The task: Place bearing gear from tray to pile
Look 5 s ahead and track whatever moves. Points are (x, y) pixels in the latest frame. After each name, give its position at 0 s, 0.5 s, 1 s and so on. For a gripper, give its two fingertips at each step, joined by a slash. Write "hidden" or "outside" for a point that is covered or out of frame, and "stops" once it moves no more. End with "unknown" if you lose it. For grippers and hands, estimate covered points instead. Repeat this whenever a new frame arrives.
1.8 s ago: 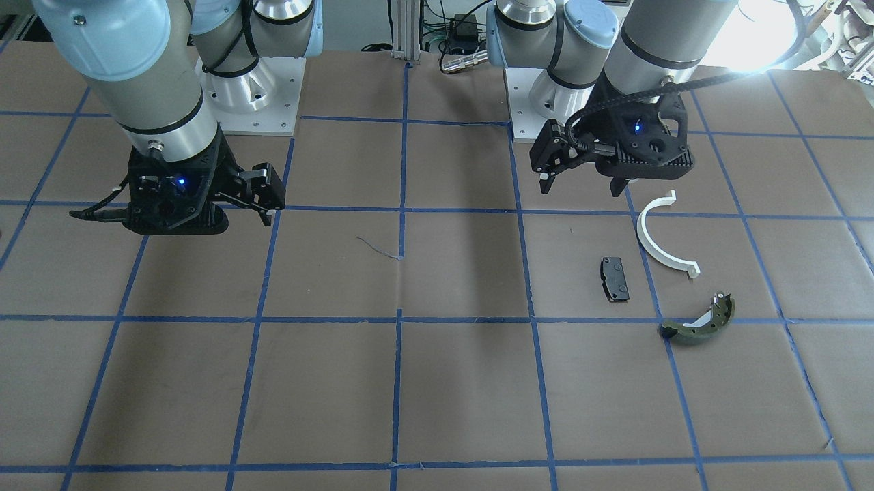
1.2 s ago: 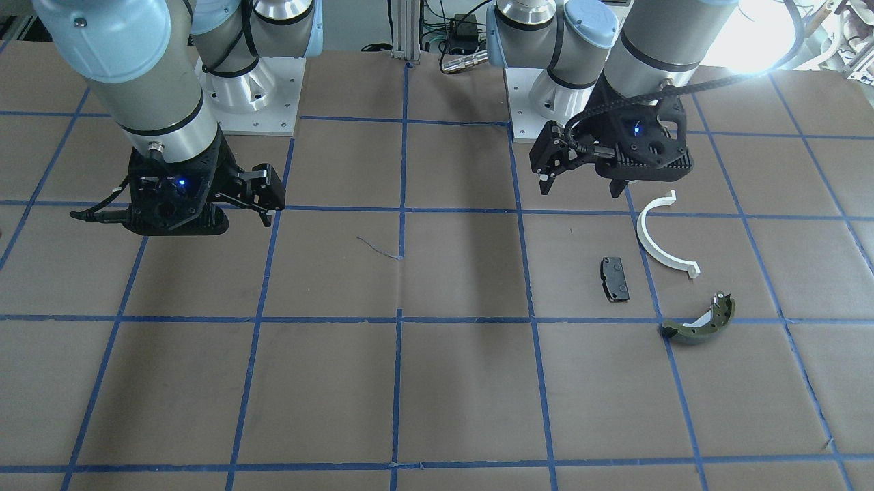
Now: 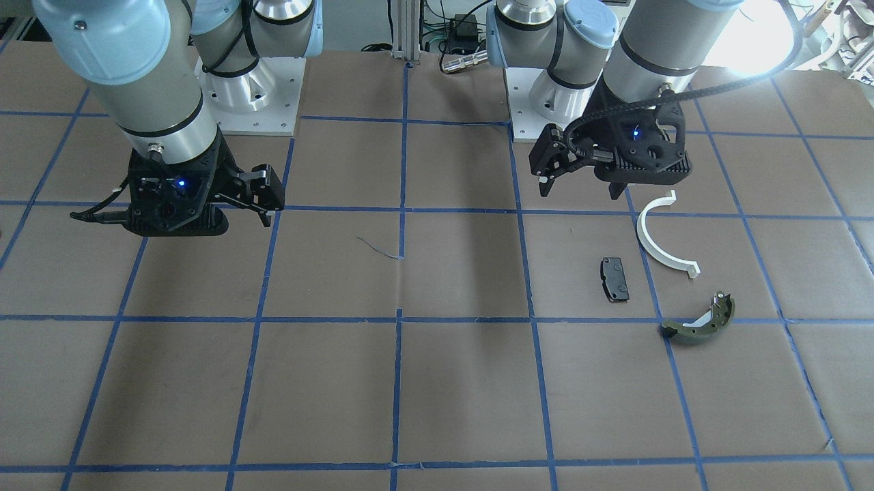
robot's right gripper: (269, 221)/(200, 222) (268, 221)/(200, 222) (267, 221)/(199, 222) (267, 222)/(198, 223) (267, 222)/(198, 223) (263, 223)/(194, 224) (199, 230)/(129, 233) (106, 226)/(38, 232) (13, 221)/outside outside outside

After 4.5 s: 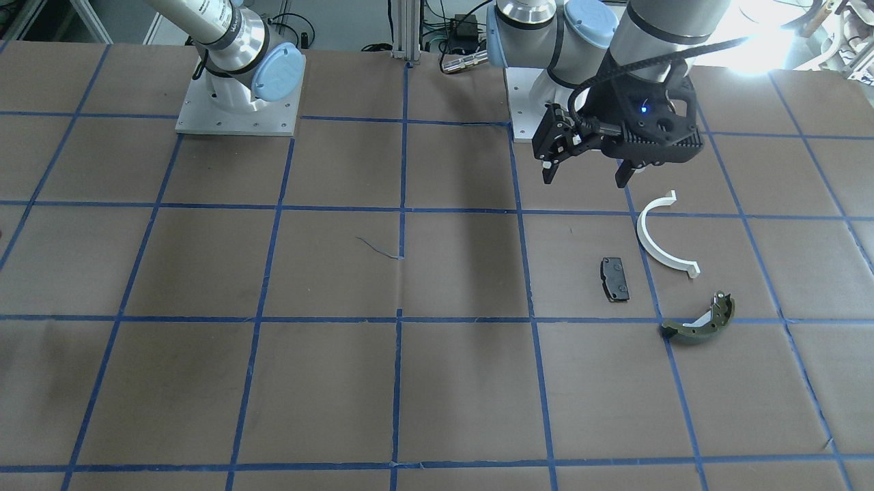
robot's right gripper: outside outside outside outside outside outside outside outside outside (17, 304)/(0, 308) (177, 298)/(161, 300)

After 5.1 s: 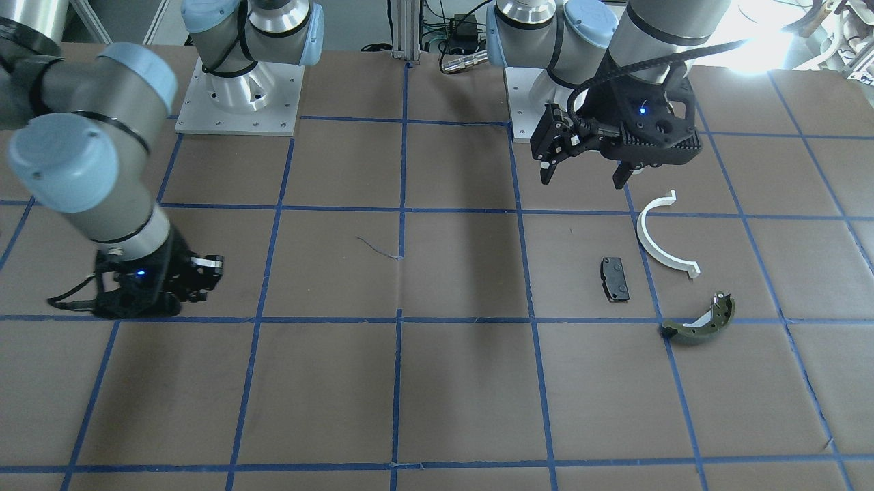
robot's left gripper: (612, 184)/(546, 180) (612, 184)/(546, 180) (612, 184)/(546, 180) (614, 183)/(548, 180) (612, 188)/(547, 184) (573, 207)/(509, 205) (490, 233)/(433, 233) (467, 250)/(419, 252) (455, 263)/(409, 264) (450, 273)/(404, 273) (446, 278)/(406, 278)
robot's right gripper: (202, 295)/(187, 296) (355, 273)/(342, 273) (425, 267)/(413, 267) (436, 271)/(408, 271) (380, 285)/(327, 293) (227, 284)/(165, 295) (114, 269)/(53, 280) (54, 253)/outside (7, 234)/outside outside outside

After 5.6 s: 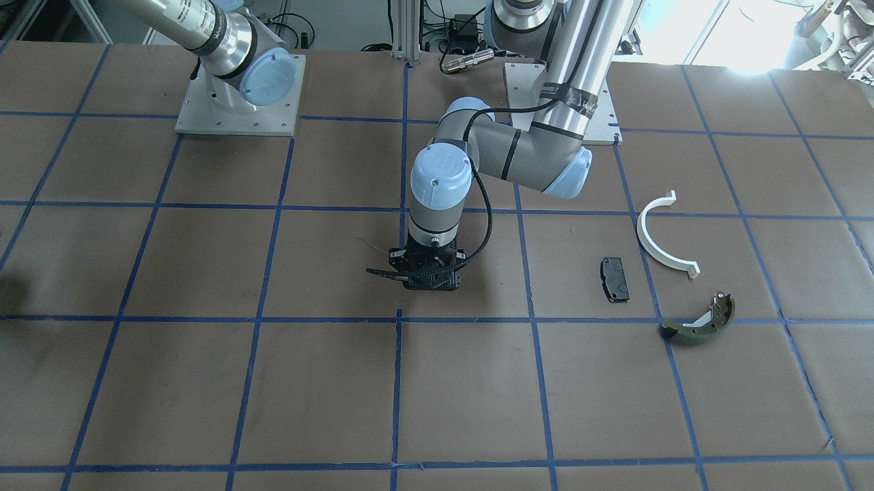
robot's left gripper: (431, 282)/(420, 281) (446, 283)/(434, 283) (532, 281)/(520, 279) (631, 293)/(618, 289) (655, 306)/(643, 301) (655, 307)/(639, 301) (673, 309)/(629, 292) (657, 292)/(609, 279) (617, 261)/(565, 253) (587, 200)/(526, 193) (605, 173)/(540, 174)

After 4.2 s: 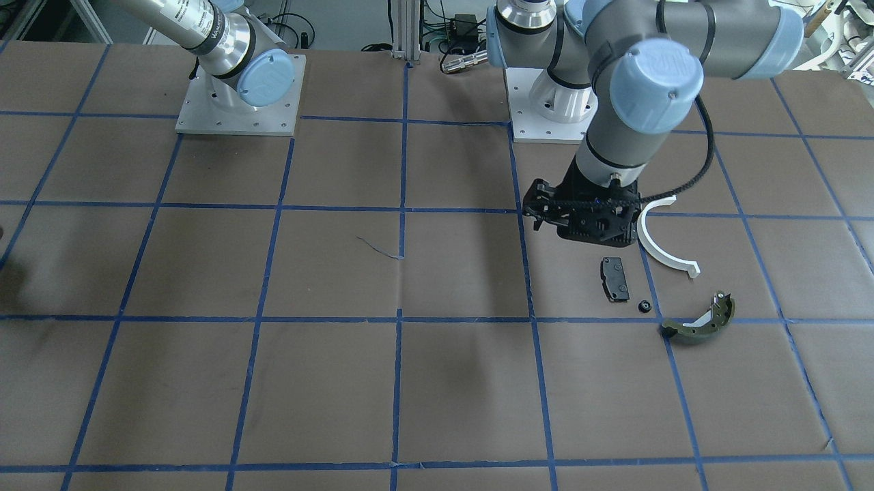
robot's left gripper: (595, 233)/(539, 225) (593, 180)/(529, 178) (617, 169)/(550, 171) (625, 170)/(557, 173) stops
robot's right gripper: outside outside outside outside outside outside outside outside (9, 230)/outside (115, 242)/(104, 251) (236, 269)/(224, 276)

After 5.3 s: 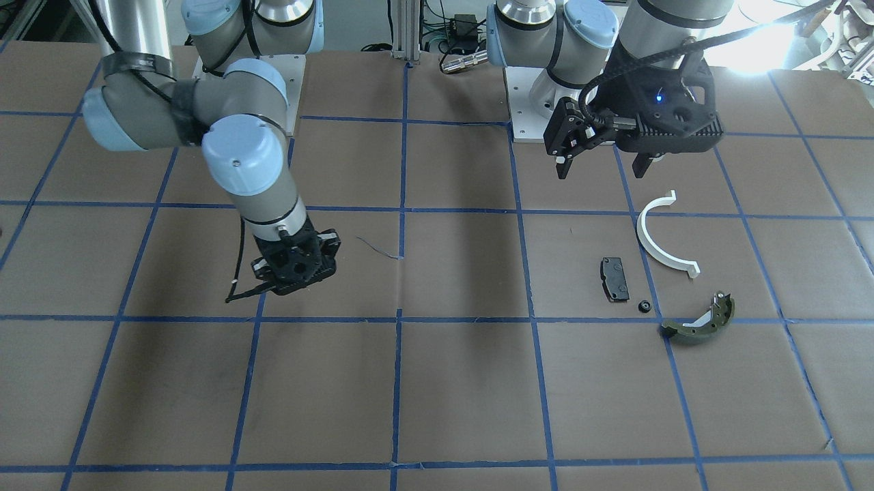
robot's left gripper: (632, 173)/(563, 174) (636, 174)/(567, 175) (638, 175)/(569, 176) (637, 176)/(568, 177) (595, 182)/(530, 179) (527, 230)/(471, 225) (484, 262)/(437, 261) (459, 266)/(414, 264) (460, 262)/(416, 260) (460, 267)/(418, 264) (449, 272)/(427, 270)
robot's right gripper: (315, 277)/(303, 282) (410, 259)/(398, 262) (445, 252)/(433, 255) (444, 268)/(403, 276) (383, 295)/(330, 307) (296, 264)/(236, 274) (236, 211)/(167, 218) (233, 172)/(163, 176) (229, 167)/(160, 163) (227, 173)/(158, 168) (218, 183)/(147, 177)

